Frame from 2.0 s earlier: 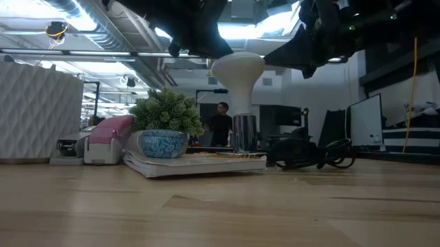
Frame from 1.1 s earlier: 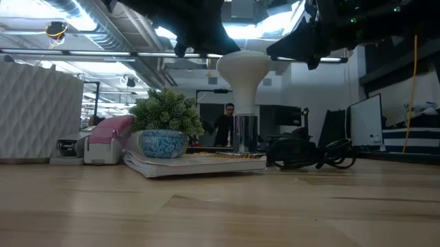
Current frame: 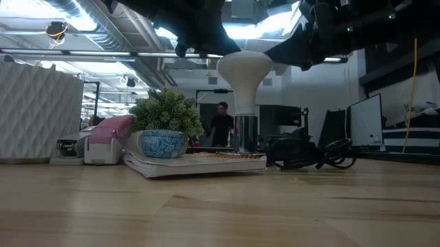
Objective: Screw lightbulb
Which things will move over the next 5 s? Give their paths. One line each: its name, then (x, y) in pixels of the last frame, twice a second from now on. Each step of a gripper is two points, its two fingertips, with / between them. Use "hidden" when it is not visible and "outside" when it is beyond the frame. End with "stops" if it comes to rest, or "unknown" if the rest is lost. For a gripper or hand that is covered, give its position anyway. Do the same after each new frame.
robot's left gripper: (240, 53)/(240, 53) (242, 48)/(242, 48) (246, 29)/(246, 29) (227, 52)/(227, 52) (222, 58)/(222, 58) (218, 65)/(218, 65) (217, 61)/(217, 61) (218, 39)/(218, 39) (228, 56)/(228, 56) (220, 65)/(220, 65) (217, 61)/(217, 61)
robot's right gripper: (262, 58)/(262, 58) (263, 62)/(263, 62) (263, 62)/(263, 62) (263, 62)/(263, 62) (263, 61)/(263, 61) (264, 55)/(264, 56) (262, 48)/(262, 48) (261, 50)/(261, 50) (264, 64)/(264, 65) (263, 59)/(263, 59) (261, 43)/(261, 44)

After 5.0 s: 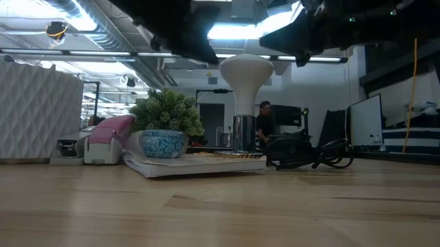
robot's left gripper: (217, 61)/(217, 61) (219, 39)/(219, 39) (229, 59)/(229, 59) (221, 69)/(221, 69) (217, 52)/(217, 52) (234, 45)/(234, 45) (234, 57)/(234, 57) (231, 57)/(231, 57) (222, 63)/(222, 63) (222, 34)/(222, 34) (237, 51)/(237, 51)
robot's right gripper: (261, 43)/(261, 44) (264, 60)/(264, 60) (265, 65)/(265, 65) (265, 56)/(265, 57) (263, 41)/(263, 42) (267, 57)/(268, 57) (269, 63)/(269, 64) (268, 65)/(268, 65) (266, 53)/(266, 54) (270, 33)/(270, 34) (266, 67)/(266, 67)

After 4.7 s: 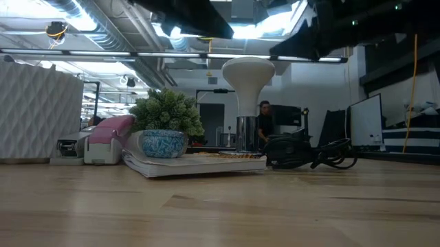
bundled black power cord: (310, 154) (301, 154) (291, 154) (284, 154) stops
robot's left gripper: (232, 33)/(232, 33) (235, 62)/(235, 62) (219, 74)/(219, 74) (215, 62)/(215, 62) (221, 57)/(221, 57) (223, 67)/(223, 67) (219, 74)/(219, 74) (214, 73)/(214, 73) (215, 51)/(215, 51) (225, 67)/(225, 67) (224, 72)/(224, 72)
robot's right gripper: (270, 52)/(271, 52) (266, 69)/(266, 69) (266, 64)/(266, 64) (263, 47)/(263, 47) (266, 67)/(266, 67) (262, 70)/(262, 71) (261, 65)/(261, 65) (259, 48)/(259, 49) (264, 44)/(265, 45) (261, 63)/(261, 63) (260, 64)/(260, 65)

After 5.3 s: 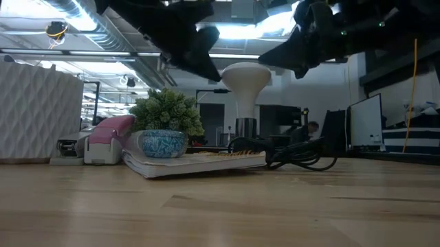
robot's left gripper: (220, 78)/(220, 78) (216, 81)/(216, 81) (216, 76)/(216, 76) (216, 76)/(216, 76) (216, 76)/(216, 76) (217, 73)/(217, 73) (215, 65)/(215, 65) (226, 58)/(226, 58) (228, 65)/(228, 65) (226, 69)/(226, 69) (225, 71)/(225, 71)
robot's right gripper: (260, 60)/(260, 60) (258, 52)/(258, 52) (259, 61)/(259, 62) (260, 66)/(260, 66) (260, 66)/(260, 66) (260, 66)/(260, 66) (260, 63)/(260, 63) (262, 62)/(262, 62) (263, 69)/(263, 69) (262, 68)/(262, 69) (261, 61)/(261, 61)

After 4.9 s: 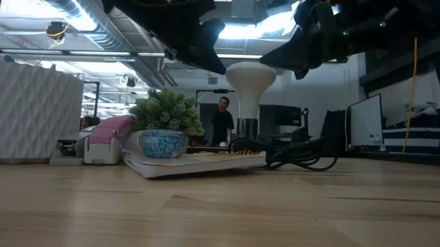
chrome lamp socket: (247, 137) (248, 137) (248, 137) (248, 137) (248, 137) (248, 137) (248, 137) (247, 137) (243, 137) (239, 137) (236, 135)
bundled black power cord: (283, 154) (285, 154) (285, 154) (285, 154) (285, 154) (285, 154) (285, 154) (285, 154) (282, 154) (272, 151) (272, 152)
robot's left gripper: (225, 71)/(225, 71) (221, 61)/(221, 61) (226, 49)/(226, 49) (237, 48)/(237, 48) (232, 59)/(232, 59) (233, 59)/(233, 59) (233, 60)/(233, 60) (235, 69)/(235, 69) (230, 71)/(230, 71) (218, 79)/(218, 79) (217, 74)/(217, 74)
robot's right gripper: (262, 63)/(262, 63) (259, 54)/(259, 54) (261, 46)/(262, 47) (269, 71)/(269, 72) (268, 70)/(268, 71) (268, 70)/(268, 70) (268, 71)/(268, 71) (268, 73)/(268, 73) (264, 77)/(264, 77) (264, 71)/(264, 72) (264, 66)/(264, 66)

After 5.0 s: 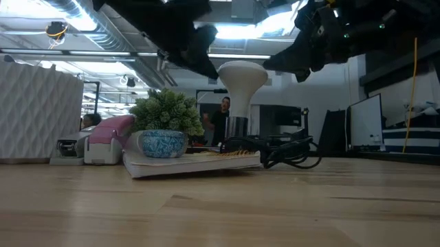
robot's left gripper: (217, 74)/(217, 74) (218, 58)/(218, 58) (219, 55)/(219, 55) (219, 55)/(219, 55) (206, 76)/(206, 76) (207, 76)/(207, 76) (207, 76)/(207, 76) (213, 72)/(213, 72) (217, 68)/(217, 68) stops
robot's right gripper: (264, 66)/(264, 66) (268, 53)/(268, 53) (268, 56)/(268, 56) (269, 61)/(270, 61) (270, 62)/(270, 62) (262, 78)/(262, 78) (262, 78)/(262, 79) (261, 78)/(261, 78) (262, 80)/(263, 80) (260, 78)/(260, 78) (260, 75)/(260, 75)

